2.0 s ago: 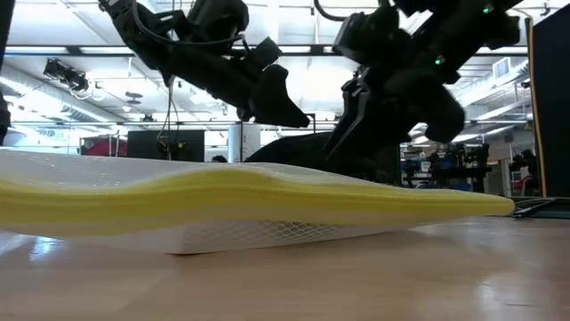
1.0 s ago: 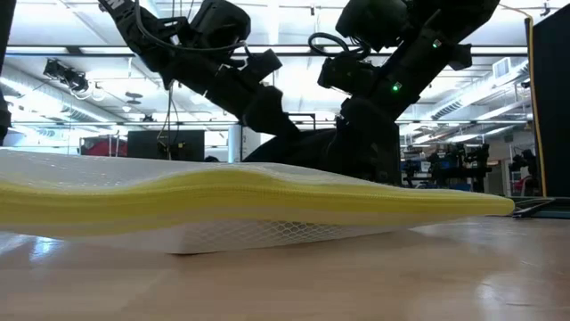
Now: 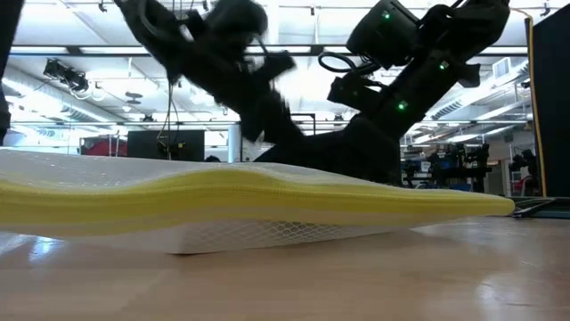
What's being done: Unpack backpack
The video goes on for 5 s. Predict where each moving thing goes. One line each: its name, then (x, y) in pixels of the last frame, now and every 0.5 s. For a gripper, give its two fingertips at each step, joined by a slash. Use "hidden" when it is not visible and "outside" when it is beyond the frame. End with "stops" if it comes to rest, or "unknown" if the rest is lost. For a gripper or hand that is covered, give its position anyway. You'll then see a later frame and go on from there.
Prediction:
black backpack: (289, 174) (289, 173) (290, 170) (295, 157) (296, 135) (287, 140) (283, 143) stops
white mesh pouch with yellow zipper: (223, 202) (223, 202) (222, 202) (222, 204) (227, 209) (227, 209) (227, 209) (227, 209) (227, 210) (220, 203) (185, 184)
robot's left gripper: (304, 138)/(311, 150) (303, 170)/(305, 181) (303, 160)/(303, 161) (295, 138)/(295, 138) (283, 64)/(283, 64) (273, 85)/(273, 85) (269, 92)/(269, 92) (270, 91)/(270, 91) (270, 93)/(270, 93) (275, 85)/(275, 85) (275, 83)/(275, 83)
robot's right gripper: (323, 181)/(326, 177) (320, 179)/(323, 176) (321, 180)/(325, 177) (333, 177)/(337, 176) (319, 102)/(323, 106) (327, 41)/(323, 54) (239, 86)/(228, 97) (237, 131)/(219, 134) (286, 229)/(271, 170) (319, 243)/(312, 193) (298, 218)/(298, 214)

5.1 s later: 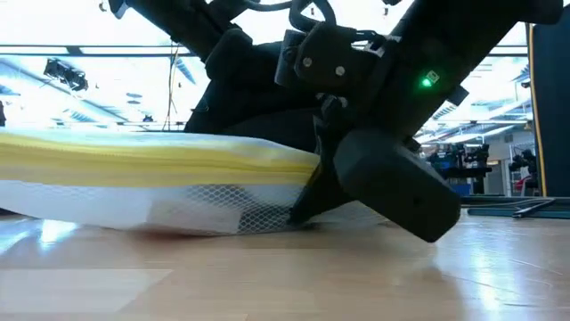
black backpack: (281, 142) (281, 142) (281, 142) (281, 142) (265, 143) (263, 143) (261, 143) (262, 141) (266, 135) (283, 127) (285, 124)
white mesh pouch with yellow zipper: (178, 180) (222, 126) (266, 72) (298, 22) (321, 31) (337, 37) (352, 64) (350, 89) (342, 101) (332, 109) (339, 108)
robot's left gripper: (274, 86)/(274, 86) (270, 89)/(270, 89) (266, 84)/(266, 84) (265, 85)/(265, 85) (255, 89)/(255, 89) (254, 91)/(254, 91) (254, 91)/(254, 91) (260, 84)/(260, 84) (270, 72)/(270, 72) (294, 34)/(294, 34) (285, 52)/(285, 52)
robot's right gripper: (298, 214)/(298, 213) (310, 49)/(310, 49) outside outside outside outside outside (336, 51)/(336, 51) (311, 97)/(311, 97) (282, 101)/(282, 101) (277, 104)/(279, 97)

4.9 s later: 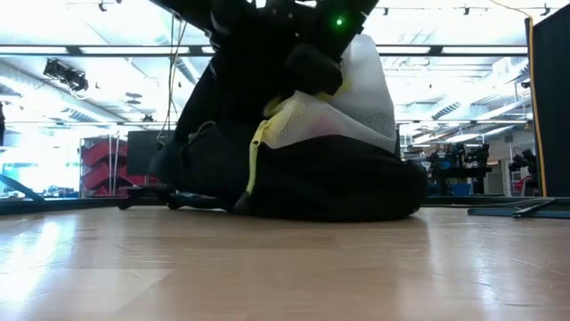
black backpack: (285, 125) (285, 122) (285, 121) (284, 126) (282, 130) (281, 134) (281, 134) (281, 134) (281, 135) (280, 136) (276, 137)
white mesh pouch with yellow zipper: (332, 112) (365, 91) (476, 167) (476, 168) (476, 170) (476, 171) (476, 183) (476, 184) (476, 185) (475, 185) (483, 189)
robot's left gripper: (285, 51)/(285, 51) (284, 50)/(284, 50) (282, 56)/(282, 56) (278, 67)/(278, 67) (276, 70)/(276, 70) (276, 71)/(276, 71) (275, 72)/(275, 72) (275, 73)/(275, 73) (272, 77)/(272, 77) stops
robot's right gripper: (278, 109)/(279, 105) (270, 69)/(274, 54) (283, 65)/(286, 54) (379, 90)/(376, 93) (378, 71)/(377, 91) (437, 133)/(435, 136) (471, 180)/(467, 160) (480, 201)/(470, 184) (388, 200)/(391, 172) (360, 180)/(378, 156) (380, 192)/(388, 175)

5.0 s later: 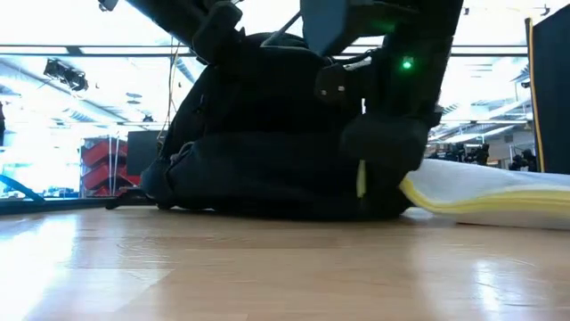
black backpack: (276, 137) (274, 131) (273, 136) (272, 136) (272, 115) (272, 93) (271, 99) (248, 115) (192, 124) (149, 127) (140, 124)
white mesh pouch with yellow zipper: (483, 189) (485, 156) (480, 149) (472, 133) (451, 87) (430, 40) (342, 45) (281, 88) (277, 120) (262, 150) (285, 168)
flat dark notebook: hidden (527, 209) (520, 209) (515, 209) stops
robot's left gripper: (270, 80)/(270, 80) (270, 80)/(270, 80) (266, 85)/(266, 85) (266, 86)/(266, 86) (270, 62)/(270, 62) outside outside outside outside (227, 33)/(227, 33) (231, 32)/(231, 32)
robot's right gripper: (380, 192)/(388, 175) (389, 125)/(389, 124) (383, 99)/(383, 99) (424, 106)/(424, 106) (353, 18)/(353, 18) outside outside outside (228, 65)/(228, 65) (179, 93)/(179, 93) (159, 58)/(170, 73)

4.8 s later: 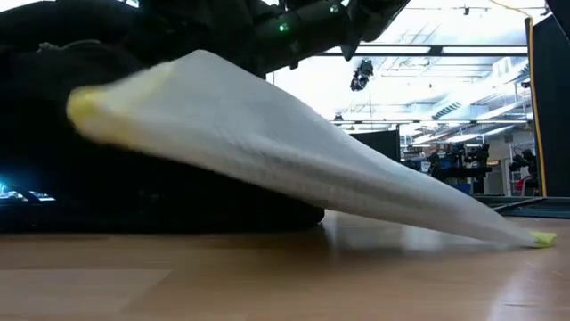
black backpack: (138, 123) (142, 125) (165, 129) (170, 130) (173, 128) (173, 128) (173, 128) (173, 128) (173, 127) stops
white mesh pouch with yellow zipper: (267, 150) (312, 194) (325, 214) (332, 218) (355, 218) (387, 215) (379, 212) (353, 212) (369, 217) (379, 221) (300, 188)
robot's left gripper: (231, 31)/(231, 31) (230, 37)/(230, 37) (231, 57)/(231, 57) (236, 60)/(236, 60) (239, 56)/(239, 56) (239, 55)/(239, 55) (238, 56)/(238, 56) (236, 55)/(236, 55) (236, 54)/(236, 54) (237, 53)/(237, 53) (231, 57)/(231, 57)
robot's right gripper: (163, 72)/(168, 77) (170, 5)/(186, 41) outside/(243, 30) (431, 33)/(396, 68) outside/(521, 182) outside/(540, 205) (475, 199)/(460, 184) (349, 177)/(349, 165) (439, 100)/(430, 101) outside (385, 211)/(385, 211)

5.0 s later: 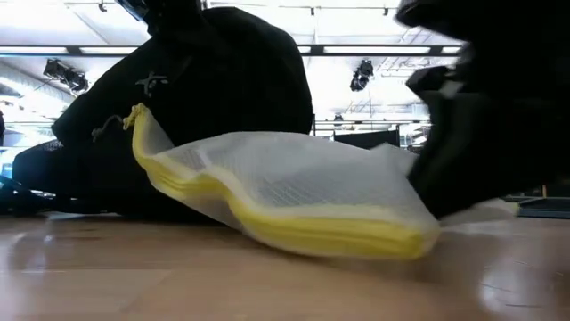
black backpack: (176, 124) (176, 123) (168, 123) (160, 122) (178, 123) (206, 123) (210, 123) (207, 121) (246, 104) (285, 82) (295, 76)
white mesh pouch with yellow zipper: (303, 189) (261, 174) (237, 170) (214, 166) (222, 159) (246, 151) (247, 148) (243, 147) hidden hidden hidden
robot's left gripper: (232, 56)/(232, 56) (222, 63)/(222, 63) (214, 61)/(214, 61) (213, 39)/(213, 39) (209, 32)/(209, 32) (211, 36)/(211, 36) (217, 31)/(217, 31) (218, 30)/(218, 30) (242, 34)/(242, 34) outside outside
robot's right gripper: (393, 215)/(393, 215) (295, 171)/(295, 171) (247, 143)/(247, 143) (244, 145)/(244, 145) (260, 126)/(261, 123) (345, 98)/(336, 90) (365, 156)/(353, 139) (343, 163)/(338, 149) (359, 46)/(359, 46) outside outside

